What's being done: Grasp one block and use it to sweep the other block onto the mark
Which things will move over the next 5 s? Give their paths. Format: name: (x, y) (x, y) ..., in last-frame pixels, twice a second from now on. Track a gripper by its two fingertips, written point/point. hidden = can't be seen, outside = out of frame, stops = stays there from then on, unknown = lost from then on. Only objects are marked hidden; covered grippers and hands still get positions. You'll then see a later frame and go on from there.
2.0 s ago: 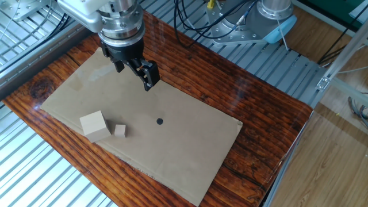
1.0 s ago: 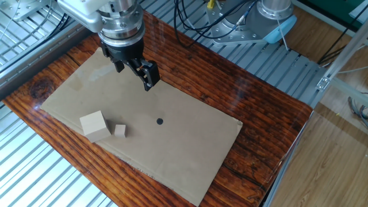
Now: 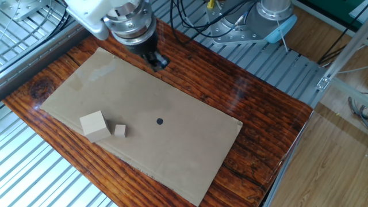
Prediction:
gripper: (155, 67)/(155, 66) (132, 79)/(132, 79) (115, 94)/(115, 93) (109, 99)/(109, 99) (124, 93)/(124, 93) (121, 94)/(121, 93) (109, 94)/(102, 89) (109, 101)/(91, 90) (113, 100)/(87, 89) (114, 94)/(81, 88) (109, 91)/(75, 90)

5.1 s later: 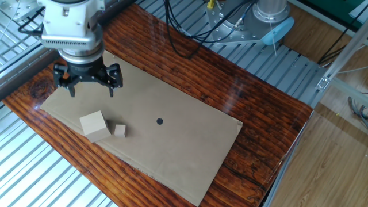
gripper: (110, 93)/(75, 92) (110, 103)/(75, 104) (106, 102)/(71, 104) (101, 101)/(66, 104) (103, 107)/(69, 113) (105, 115)/(73, 122) (107, 121)/(75, 129) (109, 121)/(78, 130) (110, 124)/(82, 132) (110, 126)/(87, 132) (108, 126)/(89, 132)

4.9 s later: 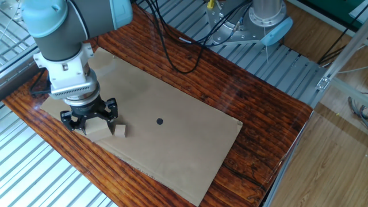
large wooden block: (97, 126) (97, 127) (98, 128) (101, 129) (104, 131) stops
small wooden block: (120, 131) (120, 131) (120, 131) (123, 133) (126, 135) stops
gripper: (108, 126)/(89, 132) (109, 127)/(89, 133) (110, 129)/(89, 134) (115, 131)/(93, 136) (121, 134)/(95, 140) (122, 137)/(100, 141) (121, 134)/(98, 138) (119, 132)/(95, 137) (119, 132)/(94, 137) (119, 130)/(94, 135) (115, 128)/(96, 132)

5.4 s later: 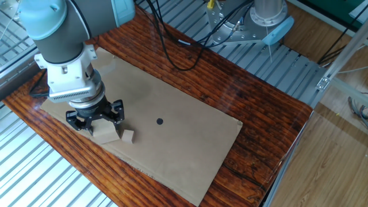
large wooden block: (104, 129) (104, 131) (105, 133) (106, 135) (108, 137) (114, 140) (117, 131) (117, 126) (117, 128) (117, 136) (119, 138)
small wooden block: (128, 137) (128, 137) (128, 137) (128, 137) (128, 137) (131, 137) (144, 130) (149, 126) stops
gripper: (115, 128)/(97, 132) (114, 129)/(97, 133) (114, 132)/(97, 136) (115, 135)/(98, 138) (118, 137)/(101, 140) (124, 140)/(109, 143) (124, 128)/(110, 132) (126, 122)/(112, 127) (124, 128)/(110, 132) (125, 136)/(111, 140) (127, 139)/(114, 143)

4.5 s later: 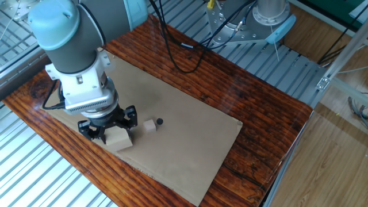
large wooden block: (117, 136) (119, 138) (121, 137) (123, 136) (124, 136) (124, 135) (125, 135) (126, 134) (127, 134) (128, 133) (131, 132)
gripper: (125, 135)/(111, 139) (127, 138)/(113, 142) (129, 139)/(115, 142) (130, 135)/(115, 139) (134, 135)/(115, 140) (134, 133)/(115, 139) (135, 134)/(114, 140) (135, 131)/(113, 137) (137, 133)/(114, 139) (140, 132)/(117, 138) (145, 132)/(121, 138)

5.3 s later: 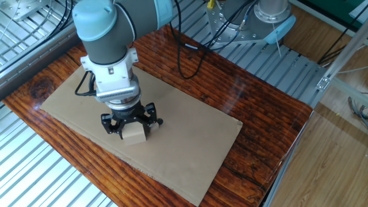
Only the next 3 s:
gripper: (147, 131)/(124, 136) (150, 128)/(126, 133) (151, 127)/(128, 132) (147, 128)/(124, 133) (143, 127)/(116, 134) (140, 124)/(110, 131) (134, 112)/(106, 118)

